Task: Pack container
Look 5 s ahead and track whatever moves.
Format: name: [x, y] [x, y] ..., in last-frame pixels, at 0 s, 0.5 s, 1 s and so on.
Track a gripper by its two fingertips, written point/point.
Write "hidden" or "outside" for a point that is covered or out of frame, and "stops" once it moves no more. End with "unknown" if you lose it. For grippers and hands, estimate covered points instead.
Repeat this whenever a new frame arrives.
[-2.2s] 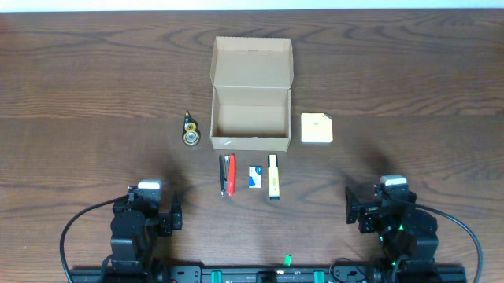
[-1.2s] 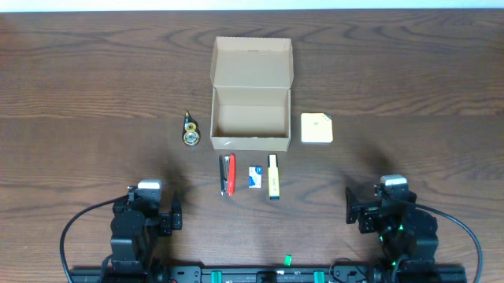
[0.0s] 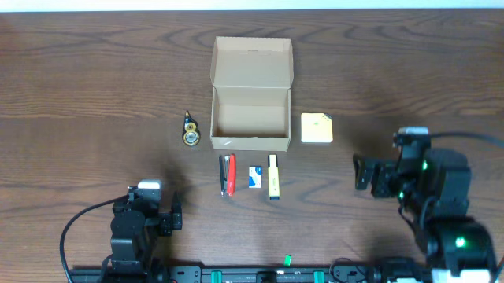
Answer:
robot's right gripper: [356, 154]/[398, 154] [350, 119]/[392, 123] [330, 113]/[366, 117] [321, 105]/[358, 108] [322, 91]/[361, 95] [310, 105]/[346, 107] [304, 115]/[340, 114] [303, 118]/[339, 117] [303, 118]/[337, 117] [302, 127]/[336, 126] [305, 127]/[334, 126]

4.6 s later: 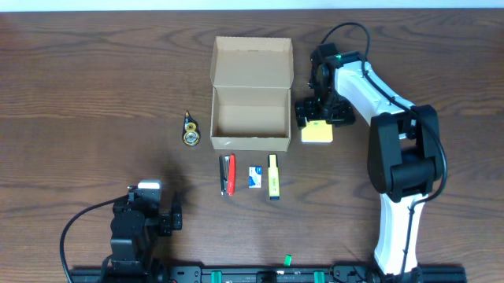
yellow sticky note pad: [317, 128] [318, 128] [319, 128] [321, 130] [322, 128] [315, 122] [296, 110] [278, 99] [268, 101] [265, 108] [263, 111]
robot's right gripper: [302, 127]/[336, 126] [305, 127]/[333, 126] [305, 128]/[333, 126] [307, 131]/[334, 130] [309, 133]/[336, 131] [310, 121]/[338, 119] [306, 106]/[336, 104] [258, 98]/[287, 89] [253, 104]/[280, 97] [251, 107]/[278, 101] [249, 110]/[276, 105]

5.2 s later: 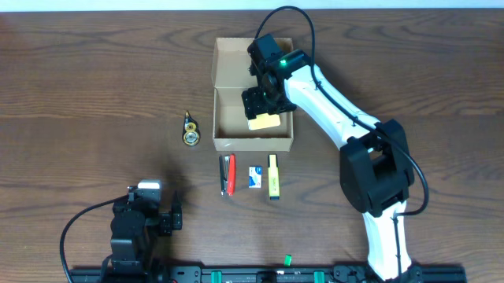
robot's right gripper: [249, 113]/[275, 108] [248, 113]/[275, 108] [245, 114]/[277, 108] [226, 97]/[262, 87] [252, 111]/[292, 99] [276, 124]/[321, 114] [296, 175]/[337, 178] [285, 186]/[320, 202] [275, 175]/[307, 194] [269, 169]/[299, 189] [272, 170]/[303, 190]

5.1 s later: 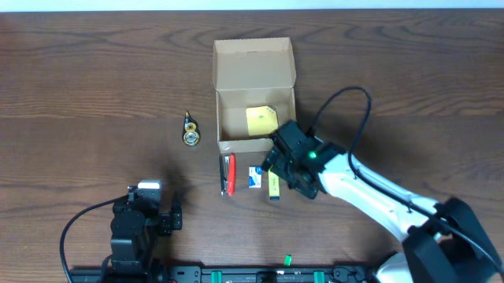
yellow highlighter: [273, 177] [273, 177] [273, 177] [273, 177] [277, 180] [284, 190] hidden hidden hidden [274, 118] [278, 118]
robot's right gripper: [269, 164]/[301, 185] [268, 167]/[299, 187] [266, 165]/[295, 183] [263, 174]/[289, 188] [278, 187]/[281, 188] [285, 198]/[288, 199] [284, 190]/[288, 192] [282, 127]/[286, 128] [269, 114]/[273, 115] [271, 122]/[275, 123] [280, 122]/[284, 122]

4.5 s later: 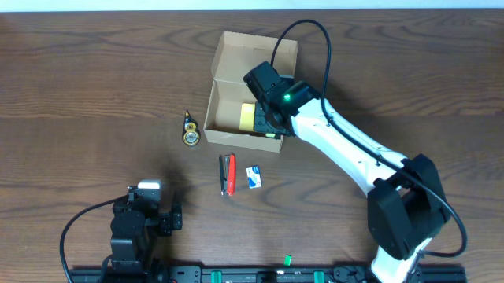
yellow highlighter: [274, 118] [278, 118] [281, 118] [284, 121] [287, 123] hidden [287, 123] stops
robot's right gripper: [271, 122]/[275, 123] [280, 122]/[284, 122] [283, 122]/[287, 122] [270, 116]/[291, 117] [253, 105]/[272, 105] [257, 121]/[299, 121] [251, 158]/[296, 155] [272, 186]/[314, 184] [265, 195]/[303, 195] [256, 190]/[293, 185] [246, 193]/[283, 188]

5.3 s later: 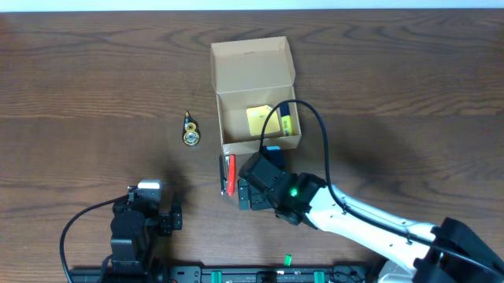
robot's right gripper: [242, 191]/[280, 188] [240, 179]/[277, 185] [220, 179]/[257, 181] [237, 182]/[274, 188] [239, 181]/[274, 190] [239, 176]/[273, 186] [242, 177]/[269, 186] [246, 180]/[267, 186] [254, 183]/[262, 185] [261, 192]/[269, 195] [258, 186]/[266, 189]

